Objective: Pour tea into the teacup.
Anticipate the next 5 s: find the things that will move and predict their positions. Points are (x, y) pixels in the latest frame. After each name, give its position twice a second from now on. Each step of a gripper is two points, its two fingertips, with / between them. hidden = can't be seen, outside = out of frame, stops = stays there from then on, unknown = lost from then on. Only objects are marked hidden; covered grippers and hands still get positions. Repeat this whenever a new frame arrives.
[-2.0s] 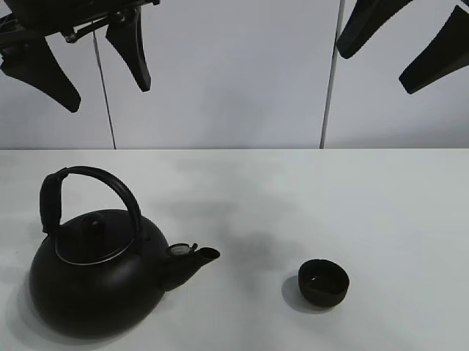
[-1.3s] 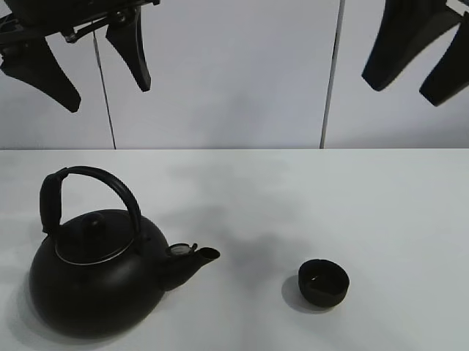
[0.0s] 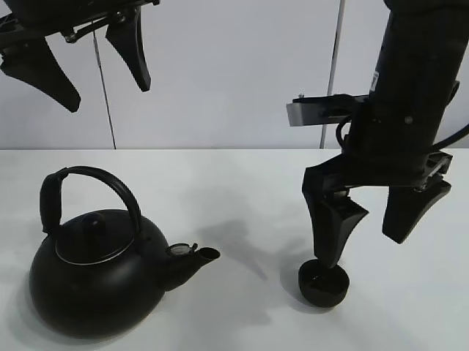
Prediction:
small black teacup: (323, 283) (323, 283) (318, 275) (310, 261) (302, 247) (287, 242) (270, 241) (254, 239) (226, 247) (225, 259) (227, 265)
right gripper: (328, 266)/(395, 241) (312, 295)/(377, 263) (300, 299)/(360, 269) (290, 283)/(343, 261) (281, 266)/(327, 254) (270, 264)/(307, 251) (258, 265)/(286, 249) (245, 266)/(267, 247) (210, 271)/(240, 255) (210, 280)/(245, 266) (211, 286)/(249, 271)

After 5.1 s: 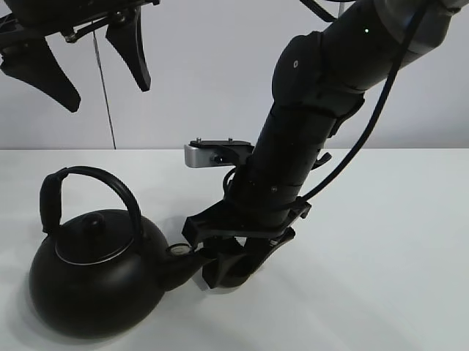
left gripper: (75, 110)/(147, 90) (75, 110)/(147, 90) (75, 110)/(147, 90) (75, 110)/(147, 90) (75, 110)/(147, 90) (75, 110)/(147, 90) (75, 110)/(147, 90) (79, 107)/(149, 86) (94, 89)/(160, 66) (97, 80)/(161, 59) (74, 62)/(139, 46)
right gripper: (212, 287)/(249, 272) (210, 286)/(250, 271) (207, 281)/(252, 266) (216, 249)/(264, 235) (269, 183)/(321, 180) (324, 140)/(378, 148) (379, 97)/(435, 117) (392, 87)/(449, 109) stops

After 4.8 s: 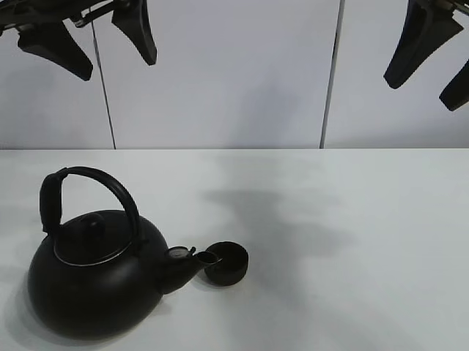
black teapot: (106, 263) (106, 263) (106, 263) (106, 263) (106, 263) (106, 263) (106, 263) (106, 262) (116, 232) (125, 203) (131, 180)
left gripper: (88, 79)/(152, 64) (45, 25)/(110, 9) (20, 101)/(83, 77) (8, 180)/(58, 150) (18, 196)/(50, 173) (80, 197)/(51, 182) (83, 210)/(53, 196) (71, 206)/(56, 198) (80, 178)/(64, 171) (88, 151)/(73, 145) (92, 132)/(77, 126)

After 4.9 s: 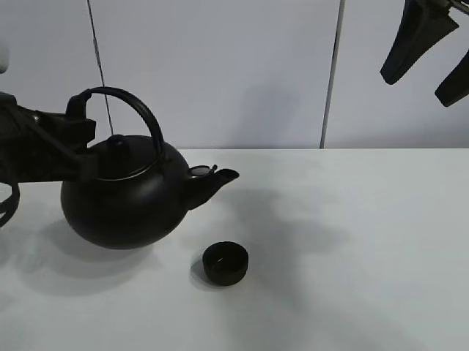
black teapot: (133, 180) (126, 181) (126, 196) (122, 199) (119, 203) (115, 206) (114, 207) (119, 204) (120, 202) (114, 204) (114, 204)
left gripper: (95, 130)/(79, 124) (85, 136)/(69, 130) (100, 141)/(85, 134) (98, 144)/(83, 137) (96, 147)/(82, 140) (95, 151)/(80, 142) (95, 151)/(80, 143) (99, 148)/(85, 140) (103, 147)/(89, 138) stops

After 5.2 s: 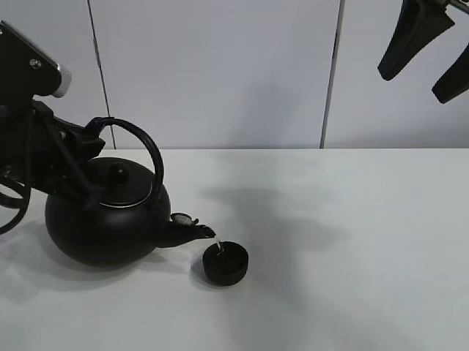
black teapot: (116, 203) (110, 217) (103, 231) (103, 241) (103, 249) stops
left gripper: (103, 147)/(89, 139) (87, 162)/(72, 154) (70, 176)/(55, 170) (70, 179)/(54, 173) (75, 180)/(56, 173) (62, 200)/(30, 187) (0, 109)/(28, 78) outside outside (110, 89)/(171, 63) (110, 88)/(171, 62)

